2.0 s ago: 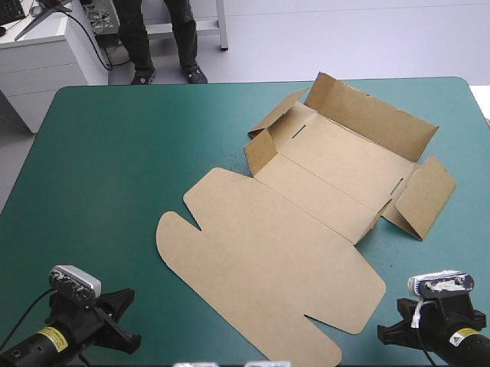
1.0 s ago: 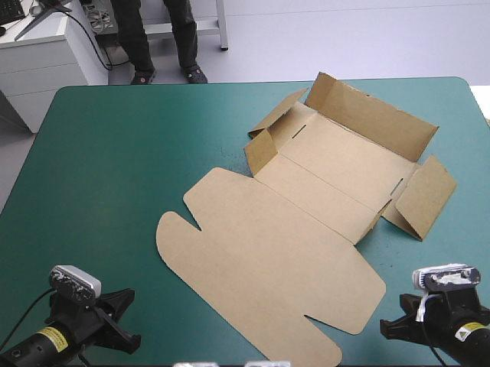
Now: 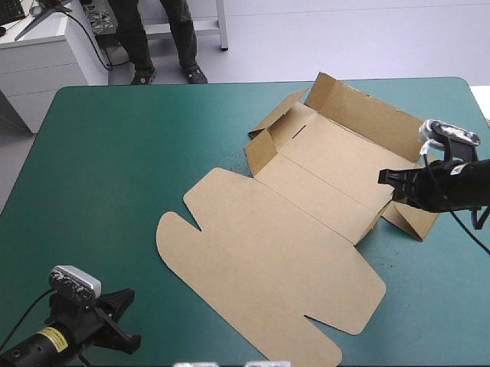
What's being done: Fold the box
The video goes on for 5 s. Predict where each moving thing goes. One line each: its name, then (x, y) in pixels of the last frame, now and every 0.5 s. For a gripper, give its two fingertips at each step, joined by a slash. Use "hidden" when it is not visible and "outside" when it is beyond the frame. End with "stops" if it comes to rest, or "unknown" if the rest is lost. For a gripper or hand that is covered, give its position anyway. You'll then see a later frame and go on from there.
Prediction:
brown cardboard box: (306, 220) (306, 220) (306, 220) (309, 221) (314, 221) (319, 222) (316, 211) (279, 223) (241, 243) stops
right gripper: (394, 196)/(406, 199) (393, 208)/(419, 214) (374, 212)/(401, 222) (369, 209)/(393, 219) (376, 201)/(391, 207) (383, 194)/(390, 194) (361, 164)/(366, 162) (292, 157)/(295, 153) (246, 168)/(246, 163) (242, 171)/(242, 164) (253, 165)/(256, 148)

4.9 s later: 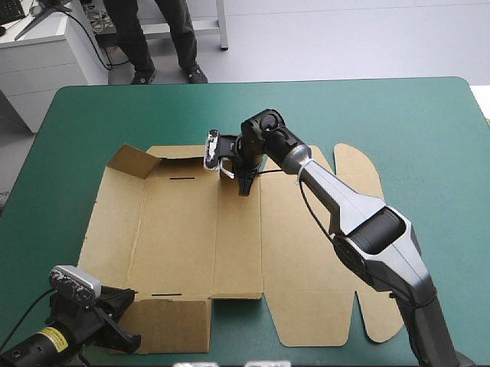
left gripper: (129, 294)/(132, 297) (129, 294)/(132, 297) (129, 293)/(133, 296) (141, 257)/(144, 260) (153, 221)/(155, 225) (91, 173)/(94, 176) outside outside (40, 178)/(16, 194) (58, 195)/(30, 211) (75, 208)/(44, 224)
right gripper: (241, 176)/(242, 159) (296, 132)/(303, 117) (442, 135)/(464, 128) (445, 184)/(467, 180) (447, 234)/(470, 233) (447, 246)/(470, 246) stops

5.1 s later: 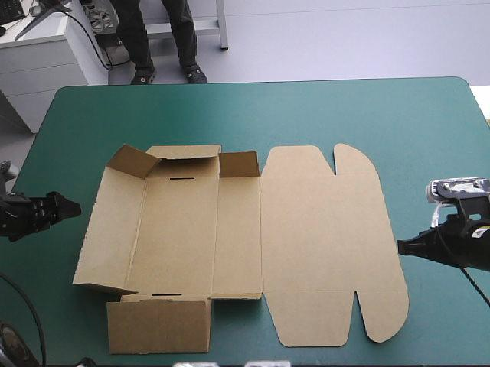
brown cardboard box: (241, 245) (241, 245) (242, 245) (241, 244) (237, 242) (255, 239) (283, 247) (301, 246) (310, 246) (311, 245) (316, 247)
left gripper: (80, 210)/(47, 227) (105, 240)/(72, 254) (124, 250)/(93, 257) (123, 249)/(104, 252) (108, 237)/(103, 238) (165, 157)/(161, 152) (227, 145)/(225, 139) (257, 146)/(256, 138) (270, 148)/(269, 140) (272, 151)/(271, 142) (279, 156)/(279, 146)
right gripper: (445, 244)/(468, 244) (445, 244)/(468, 244) (444, 244)/(467, 244) (443, 245)/(466, 245) (443, 245)/(466, 245) (443, 246)/(466, 246) (443, 246)/(466, 246) (443, 246)/(466, 246) (434, 244)/(457, 242) (417, 241)/(441, 235) (395, 243)/(419, 232)

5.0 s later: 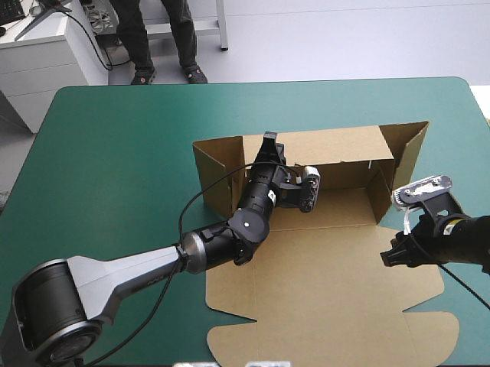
right gripper: (394, 243)/(418, 232) (396, 246)/(417, 241) (432, 178)/(444, 179) (422, 165)/(432, 167) (413, 153)/(419, 155) (403, 141)/(407, 143) (400, 160)/(403, 160) (398, 178)/(400, 176) (391, 193)/(393, 189) (373, 198)/(375, 194) (367, 186)/(371, 183)

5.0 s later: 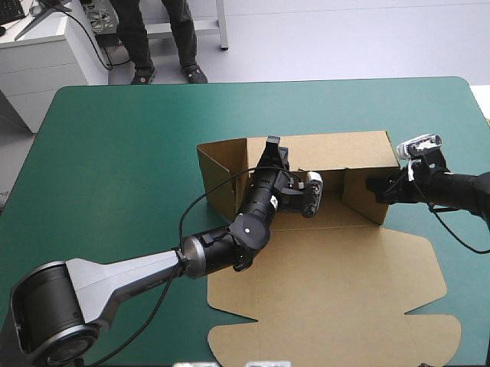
brown cardboard box: (318, 252) (320, 252) (321, 252) (307, 252) (307, 253) (294, 254) (288, 252) (287, 248) stops
left gripper: (284, 159)/(284, 151) (281, 159)/(281, 150) (278, 159)/(278, 150) (285, 181)/(292, 153) (305, 197)/(316, 166) (163, 142)/(190, 140) (97, 136)/(129, 141) (73, 157)/(104, 158) (64, 156)/(95, 158) stops
right gripper: (367, 185)/(371, 182) (368, 177)/(379, 173) (370, 169)/(386, 164) (358, 169)/(377, 163) (357, 170)/(373, 165) (348, 172)/(364, 169) (337, 168)/(354, 166) (325, 159)/(346, 159) (332, 133)/(353, 131) (329, 149)/(352, 148) (327, 168)/(347, 167)

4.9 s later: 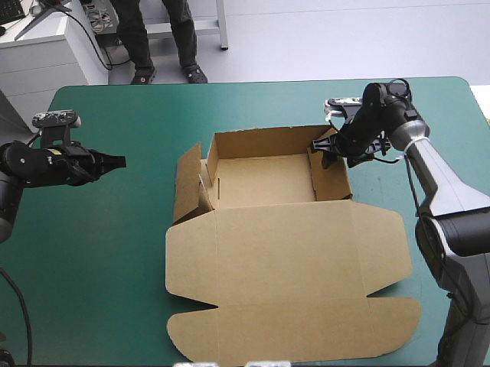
brown cardboard box: (287, 248) (288, 246) (297, 234) (312, 216) (290, 205) (269, 223) (251, 240) (236, 247) (222, 253) (219, 257) (223, 260)
left gripper: (67, 158)/(98, 158) (68, 158)/(99, 158) (75, 157)/(102, 157) (103, 154)/(114, 154) (144, 152)/(150, 150) (162, 157)/(167, 154) (172, 160)/(176, 157) (170, 169)/(176, 165) (151, 181)/(164, 176) (139, 195)/(156, 191) (137, 205)/(154, 204)
right gripper: (325, 167)/(350, 166) (334, 170)/(343, 167) (352, 157)/(359, 155) (380, 144)/(388, 143) (367, 136)/(374, 137) (327, 147)/(334, 147) (296, 159)/(304, 159) (283, 164)/(291, 163) (271, 172)/(278, 171) (267, 178)/(274, 176) (272, 183)/(279, 182)

